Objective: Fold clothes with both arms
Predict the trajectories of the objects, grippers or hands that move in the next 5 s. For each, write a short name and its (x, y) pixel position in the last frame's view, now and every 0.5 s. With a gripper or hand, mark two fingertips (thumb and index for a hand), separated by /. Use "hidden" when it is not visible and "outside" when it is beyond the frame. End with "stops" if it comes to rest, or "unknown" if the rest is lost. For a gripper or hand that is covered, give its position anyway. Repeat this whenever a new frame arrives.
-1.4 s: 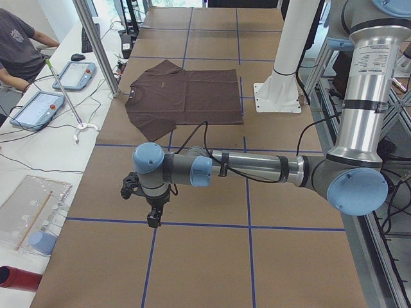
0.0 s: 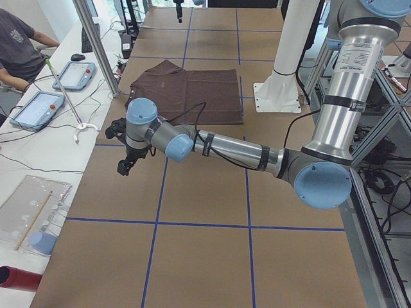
robot's left gripper: (126, 174)/(142, 158) (122, 165)/(138, 151) (120, 164)/(136, 150) (120, 163)/(134, 148) (119, 161)/(134, 147) (119, 161)/(134, 147) (118, 160)/(133, 145) (118, 160)/(133, 145) (118, 157)/(131, 142) (133, 141)/(141, 125) (148, 136)/(151, 122)
robot's right gripper: (181, 23)/(180, 20) (170, 46)/(169, 41) (165, 59)/(165, 53) (166, 63)/(166, 57) (165, 64)/(165, 60) (164, 62)/(164, 62) (159, 64)/(159, 64) (159, 77)/(159, 77) (161, 80)/(160, 75) (163, 65)/(163, 59) (169, 46)/(168, 40)

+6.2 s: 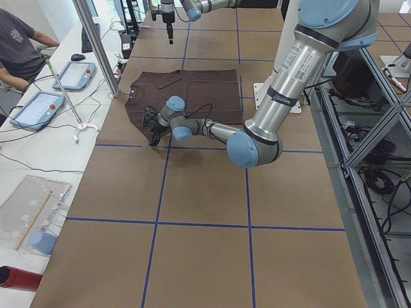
robot's left gripper: (151, 145)/(152, 132) (151, 145)/(152, 133) (151, 141)/(151, 136) (150, 131)/(150, 130) (149, 105)/(149, 105) (152, 103)/(152, 102) (152, 100)/(152, 99) (157, 102)/(157, 92) (170, 109)/(173, 97) (182, 103)/(185, 90) (184, 99)/(187, 86)
robot's right gripper: (172, 45)/(171, 39) (172, 45)/(171, 40) (172, 45)/(171, 40) (172, 45)/(171, 40) (172, 45)/(171, 40) (173, 45)/(172, 40) (172, 45)/(171, 40) (175, 46)/(175, 41) (194, 55)/(195, 49) (215, 63)/(216, 58) (229, 72)/(230, 66)

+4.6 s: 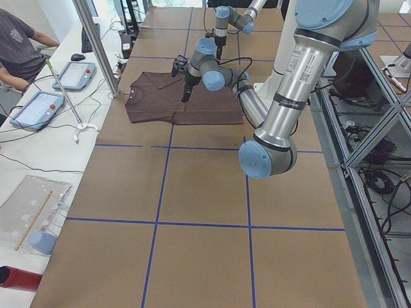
robot's left gripper: (183, 102)/(186, 89) (184, 99)/(187, 86) (184, 98)/(187, 85) (184, 98)/(187, 85) (184, 98)/(187, 85) (184, 98)/(187, 85) (184, 99)/(187, 86) (205, 110)/(204, 96) (236, 120)/(229, 108) (244, 126)/(237, 116) (244, 126)/(237, 116)
robot's right gripper: (217, 65)/(218, 60) (230, 72)/(231, 66) (234, 73)/(234, 66) (235, 74)/(235, 68) (235, 74)/(236, 69) (235, 72)/(235, 71) (234, 71)/(234, 70) (233, 68)/(233, 67) stops

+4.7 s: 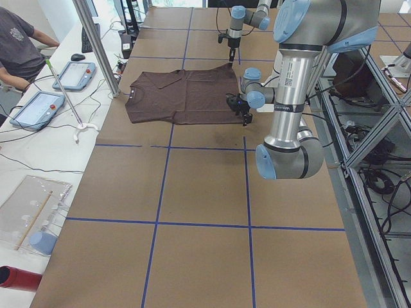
dark brown T-shirt: (184, 97) (185, 97) (186, 98) (186, 97) (193, 97) (199, 96) (194, 97) (187, 99) (182, 100) stops
human hand on the left: (30, 85)/(28, 90) (32, 83)/(31, 88) (34, 81)/(34, 85) (34, 81)/(34, 85) (34, 81)/(33, 86) (33, 81)/(33, 87) (33, 81)/(33, 87) (34, 80)/(34, 85) stops
robot's left gripper: (244, 126)/(237, 116) (243, 125)/(238, 117) (242, 123)/(240, 121) (241, 117)/(241, 116) (247, 102)/(247, 102) (257, 93)/(256, 92) (238, 93)/(238, 93) (202, 99)/(202, 99) (175, 111)/(175, 111) (163, 119)/(162, 119) (160, 120)/(160, 119)
robot's right gripper: (231, 67)/(231, 66) (230, 66)/(230, 66) (230, 65)/(230, 65) (230, 64)/(230, 64) (238, 57)/(238, 57) (246, 52)/(246, 52) (226, 50)/(226, 50) (196, 52)/(196, 52) (178, 58)/(178, 58) (167, 63)/(167, 62) (163, 65)/(163, 65)

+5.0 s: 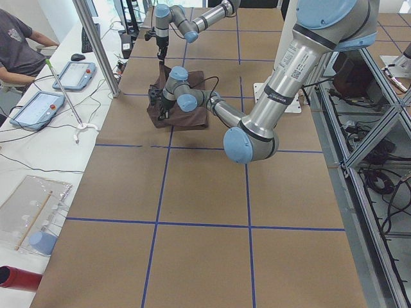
dark brown T-shirt: (179, 100) (179, 100) (179, 100) (179, 101) (179, 101) (179, 101) (179, 101) (181, 100) (184, 98) (188, 95) (197, 91)
robot's left gripper: (160, 120)/(160, 120) (160, 120)/(160, 119) (159, 119)/(159, 119) (160, 122)/(158, 113) (161, 117)/(159, 105) (163, 109)/(161, 96) (165, 106)/(163, 93) (165, 106)/(163, 93) (166, 106)/(163, 93) (167, 105)/(164, 92) (170, 105)/(167, 91)
robot's right gripper: (163, 65)/(163, 65) (162, 65)/(162, 65) (161, 65)/(161, 64) (161, 67)/(162, 65) (171, 71)/(175, 66) (191, 73)/(194, 68) (198, 75)/(201, 69) (200, 76)/(202, 71) (200, 75)/(201, 74) (213, 70)/(213, 70) (247, 65)/(247, 64)

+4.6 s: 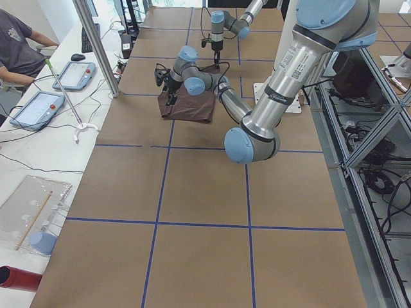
dark brown T-shirt: (188, 95) (198, 91) (209, 87) (216, 83) (216, 83) (216, 83) (213, 85) (208, 90) (203, 94) (196, 96) (188, 97)
robot's left gripper: (167, 105)/(164, 92) (170, 104)/(167, 91) (181, 104)/(179, 91) (220, 109)/(214, 98) (228, 112)/(223, 104) (226, 113)/(222, 106) (221, 111)/(221, 110) (208, 110)/(208, 110) (176, 114)/(176, 114) (152, 108)/(152, 107) (146, 108)/(146, 104)
robot's right gripper: (217, 69)/(217, 69) (250, 65)/(250, 65) (254, 64)/(254, 60) (234, 57)/(235, 54) (226, 54)/(228, 52) (225, 54)/(227, 51) stops

